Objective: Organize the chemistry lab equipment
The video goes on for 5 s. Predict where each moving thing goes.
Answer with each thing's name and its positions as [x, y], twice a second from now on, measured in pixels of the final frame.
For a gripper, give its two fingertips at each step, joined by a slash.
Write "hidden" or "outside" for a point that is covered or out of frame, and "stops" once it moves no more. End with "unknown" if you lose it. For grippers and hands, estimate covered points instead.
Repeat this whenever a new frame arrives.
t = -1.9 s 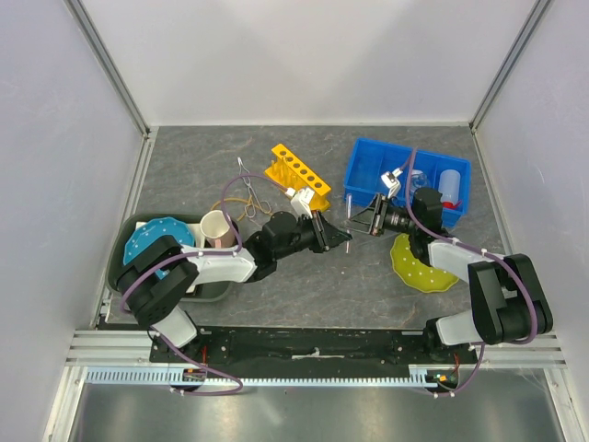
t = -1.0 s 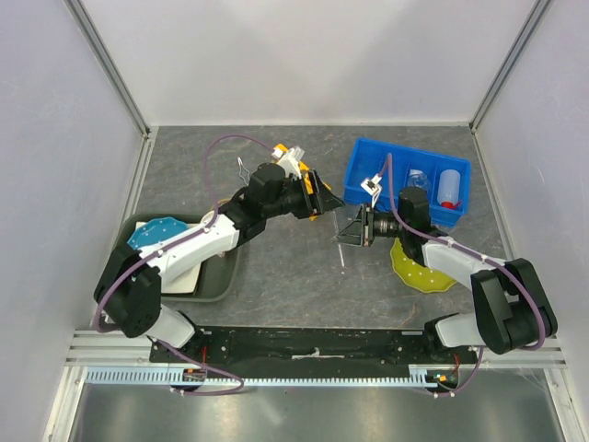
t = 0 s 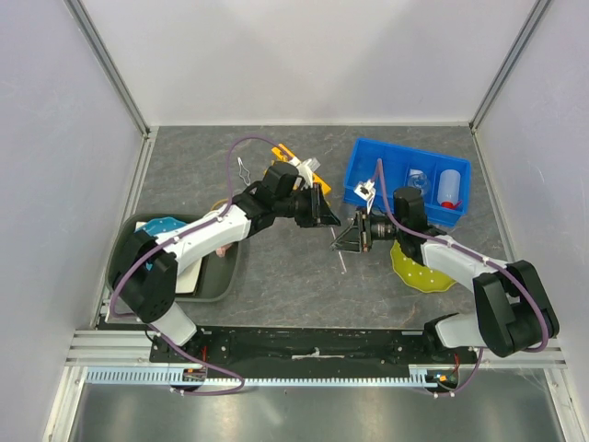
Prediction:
clear glass test tube: [337, 246] [266, 208] [240, 165] [257, 146] [262, 143] [264, 143] [265, 143] [265, 143] [271, 149] [277, 160] [278, 162]
robot's left gripper: [336, 223]/[338, 223] [279, 200]/[282, 199] [236, 148]/[239, 148] [246, 124]/[249, 123] [252, 124]/[254, 124] [255, 126]/[257, 125] [255, 126]/[258, 125] [256, 127]/[259, 127] [267, 132]/[270, 132] [271, 141]/[280, 142] [252, 131]/[274, 133]
robot's right gripper: [330, 247]/[331, 245] [344, 245]/[348, 227] [348, 245]/[353, 226] [350, 245]/[355, 226] [350, 247]/[355, 228] [350, 246]/[355, 227] [350, 246]/[355, 228] [350, 247]/[355, 228] [350, 247]/[355, 229] [350, 247]/[356, 228] [354, 250]/[361, 227]

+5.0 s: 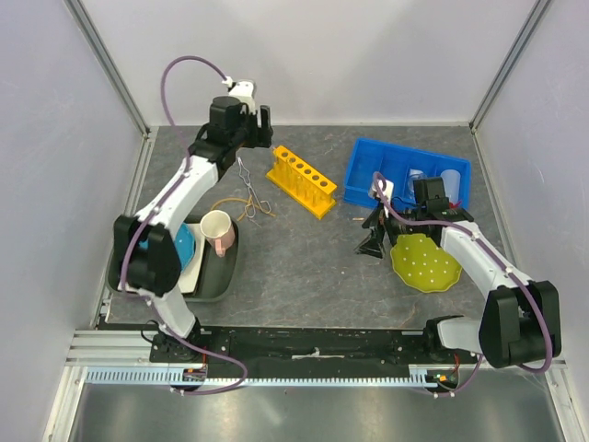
clear glass test tube: [366, 243] [366, 243] [366, 243] [366, 243] [363, 245] [344, 247] [328, 244] [321, 219] [329, 217] [330, 216] [323, 234]
robot's left gripper: [248, 129]/[271, 132] [214, 166]/[245, 168] [216, 209]/[244, 213] [209, 209]/[238, 212] [206, 209]/[236, 211] [203, 209]/[233, 212] [208, 211]/[236, 218] [298, 253]/[310, 268] [323, 238]/[337, 245] [334, 243]/[337, 244] [321, 261]/[323, 262]
robot's right gripper: [355, 249]/[362, 226] [371, 242]/[376, 214] [370, 256]/[364, 236] [366, 252]/[360, 241] [355, 253]/[353, 249] [320, 258]/[318, 254] [301, 236]/[301, 231] [312, 199]/[313, 197] [326, 188]/[327, 188] [332, 186]/[334, 186] [357, 188]/[367, 170]

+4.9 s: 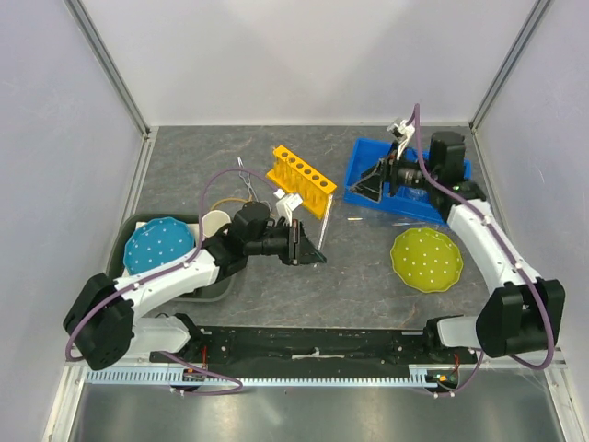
clear glass test tube: [324, 230] [317, 261] [318, 278] [320, 283] [318, 270] [316, 259] [310, 249] [290, 231] [264, 177] [273, 152] [275, 149]
robot's left gripper: [323, 258]/[325, 259] [313, 289]/[315, 289] [312, 296]/[313, 296] [307, 290]/[316, 289] [286, 259]/[296, 266] [301, 242]/[310, 244] [309, 236]/[312, 236] [285, 217]/[289, 217] [259, 154]/[263, 154] [266, 131]/[270, 131] [269, 131]/[273, 131]
robot's right gripper: [351, 188]/[361, 175] [346, 256]/[330, 222] [331, 280]/[316, 265] [329, 276]/[325, 271] [332, 274]/[331, 269] [322, 266]/[322, 262] [320, 261]/[320, 257] [341, 240]/[348, 216] [365, 229]/[379, 206] stops

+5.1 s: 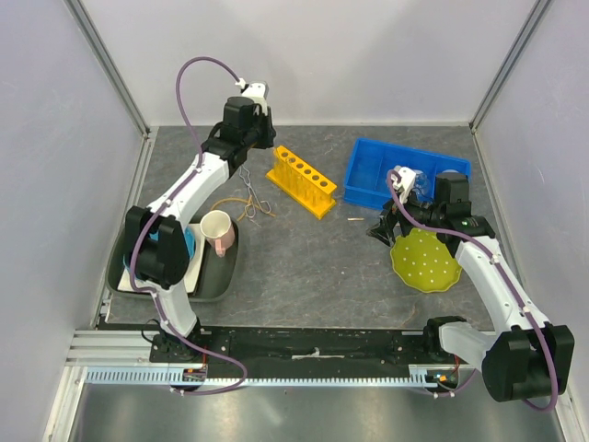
clear glass test tube: [275, 149] [277, 152] [281, 162] stops
robot's left gripper: [270, 133]/[274, 133] [272, 136]/[277, 137] [276, 144]/[280, 145] [271, 139]/[285, 140] [235, 140]/[263, 144] [217, 202]/[247, 208] [213, 204]/[243, 211] stops
robot's right gripper: [367, 230]/[382, 207] [367, 230]/[382, 207] [367, 231]/[382, 207] [370, 230]/[385, 206] [375, 234]/[390, 209] [368, 229]/[373, 210] [355, 226]/[358, 211] [354, 226]/[357, 211] [353, 226]/[355, 213] [350, 225]/[350, 218] [346, 226]/[346, 222]

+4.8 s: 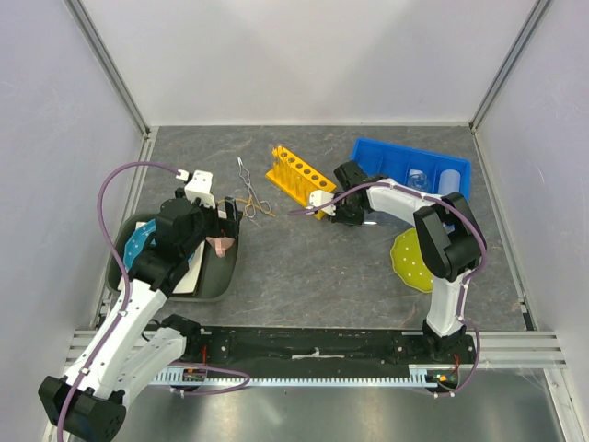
clear glass test tube: [373, 222] [365, 223] [356, 218] [343, 226] [337, 231] [336, 233] [329, 246] [326, 275] [327, 281] [326, 282] [314, 269]
robot's left gripper: [210, 206]/[240, 211] [211, 206]/[241, 212] [249, 215]/[268, 226] [308, 248]/[323, 259] [336, 234]/[352, 243] [344, 238]/[347, 239] [331, 264]/[333, 265] [329, 289]/[331, 290] [328, 293]/[330, 293] [321, 279]/[325, 282] [278, 249]/[290, 262]
robot's right gripper: [349, 224]/[349, 220] [337, 225]/[337, 220] [327, 208]/[328, 203] [319, 208]/[320, 204] [330, 198]/[332, 198] [340, 194]/[343, 194] [370, 202]/[380, 171] [357, 281]/[336, 251] [346, 278]/[335, 263] [341, 273]/[338, 268] [333, 269]/[332, 263]

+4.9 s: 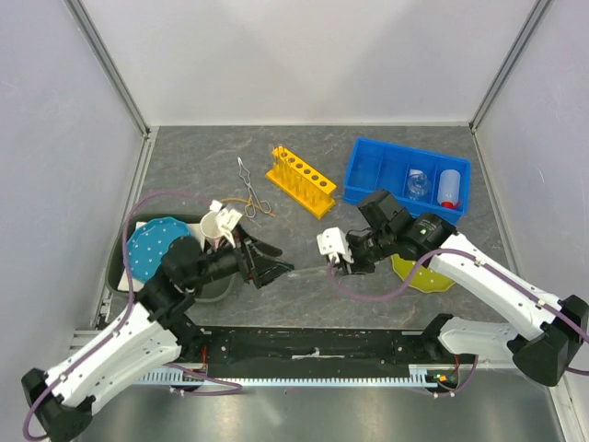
clear glass test tube: [315, 271] [312, 260] [309, 249] [306, 238] [301, 200] [298, 167] [302, 165] [302, 167] [302, 173] [302, 178] [302, 180]
robot's left gripper: [283, 250]/[294, 263] [279, 231]/[291, 237] [292, 224]/[298, 225] [294, 222]/[296, 222] [275, 172]/[278, 173] [294, 145]/[297, 146] [298, 145]/[301, 146] [298, 150]/[302, 151] [301, 158]/[304, 159] [302, 162]/[309, 164] [295, 157]/[314, 163]
robot's right gripper: [335, 273]/[333, 267] [322, 256]/[322, 251] [320, 255]/[321, 251] [325, 254]/[327, 238] [360, 230]/[372, 210] [368, 230]/[381, 208] stops

